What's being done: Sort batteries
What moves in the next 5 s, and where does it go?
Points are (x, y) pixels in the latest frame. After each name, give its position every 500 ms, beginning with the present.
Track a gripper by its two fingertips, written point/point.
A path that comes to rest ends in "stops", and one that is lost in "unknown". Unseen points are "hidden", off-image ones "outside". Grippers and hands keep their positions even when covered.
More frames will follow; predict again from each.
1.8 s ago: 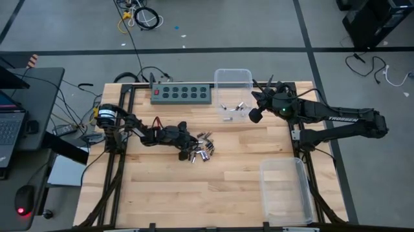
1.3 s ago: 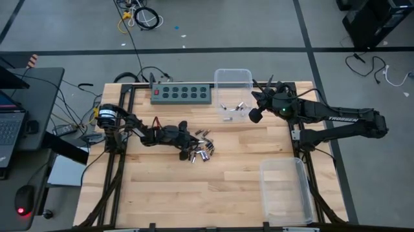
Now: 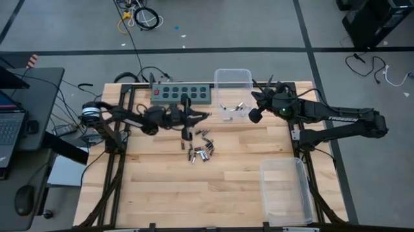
silver battery: (209, 114) (221, 97) (228, 95) (229, 96) (228, 97) (228, 97) (228, 102) (226, 115) stops
copper-tipped silver battery: (223, 107) (223, 107) (223, 107) (223, 107) (223, 107) (223, 107) (224, 106) (225, 104) (227, 101) (229, 98) (231, 96)
robot's left gripper: (206, 114)/(207, 116) (221, 95)/(221, 97) (224, 96)/(224, 98) (227, 94)/(227, 96) (225, 96)/(226, 97) (225, 96)/(226, 98) (226, 94)/(226, 98) (224, 89)/(224, 94) (206, 112)/(206, 117) (188, 138)/(187, 144) (187, 139)/(187, 144)

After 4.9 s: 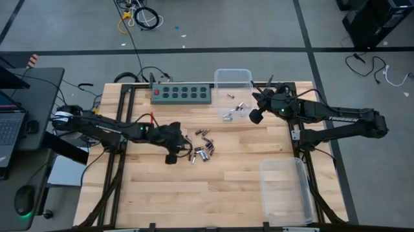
dark and silver battery: (189, 138) (189, 138) (189, 138) (189, 139) (189, 139) (190, 138) (191, 137) (192, 136) (193, 135) (198, 126) (207, 116)
robot's left gripper: (188, 143)/(188, 148) (188, 136)/(188, 141) (190, 136)/(188, 140) (189, 136)/(187, 140) (188, 135)/(187, 140) (189, 136)/(188, 141) (188, 137)/(188, 138) (190, 135)/(190, 136) (192, 135)/(192, 136) (196, 126)/(196, 127) (205, 115)/(205, 116)

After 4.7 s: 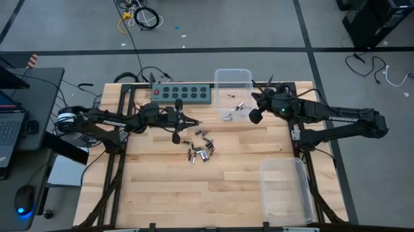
dark and silver battery: (199, 122) (213, 111) (223, 103) (224, 101) (223, 102) (224, 109) (223, 108) stops
robot's left gripper: (198, 122)/(198, 123) (209, 110)/(209, 111) (224, 101)/(224, 102) (222, 100)/(222, 101) (221, 99)/(222, 101) (222, 100)/(222, 103) (214, 114)/(214, 118) (191, 140)/(190, 144) (194, 148)/(194, 151) (197, 155)/(197, 158) (193, 155)/(193, 159)
robot's right gripper: (252, 95)/(252, 95) (252, 96)/(252, 95) (258, 94)/(258, 94) (262, 97)/(262, 97) (261, 97)/(261, 97) (261, 97)/(261, 97) (258, 100)/(258, 100) (252, 99)/(252, 99) (247, 108)/(247, 108) (246, 113)/(246, 113) (246, 115)/(246, 115)

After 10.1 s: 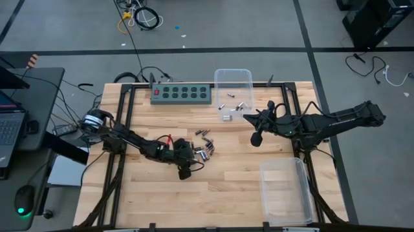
silver battery: (194, 159) (194, 159) (194, 159) (194, 159) (194, 159) (195, 159) (195, 159) (195, 160) (199, 155) (213, 118) (221, 105)
robot's left gripper: (194, 157)/(195, 163) (194, 158)/(195, 162) (195, 160)/(195, 160) (195, 157)/(195, 157) (195, 159)/(195, 164) (193, 158)/(194, 162) (193, 158)/(193, 159) (194, 162)/(194, 162) (198, 155)/(198, 155) (208, 117)/(208, 117) (222, 96)/(222, 96)
robot's right gripper: (244, 117)/(244, 117) (244, 117)/(244, 117) (244, 117)/(244, 117) (244, 117)/(244, 117) (244, 117)/(244, 117) (244, 117)/(244, 117) (244, 117)/(244, 117) (244, 117)/(244, 117) (244, 115)/(244, 115) (244, 108)/(244, 108) (245, 106)/(245, 106)

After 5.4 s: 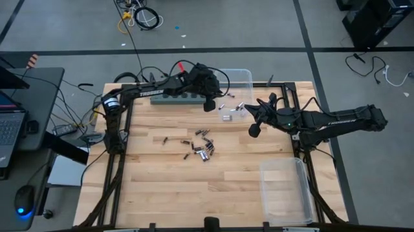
silver battery: (228, 94) (231, 116) stops
robot's left gripper: (222, 93)/(222, 95) (220, 97)/(219, 102) (207, 114)/(206, 120) (189, 137)/(188, 142) (193, 149)/(192, 153) (197, 146)/(197, 151) (200, 144)/(199, 148) (200, 147)/(200, 152) (193, 149)/(193, 154) (197, 154)/(196, 159) (197, 151)/(197, 156)

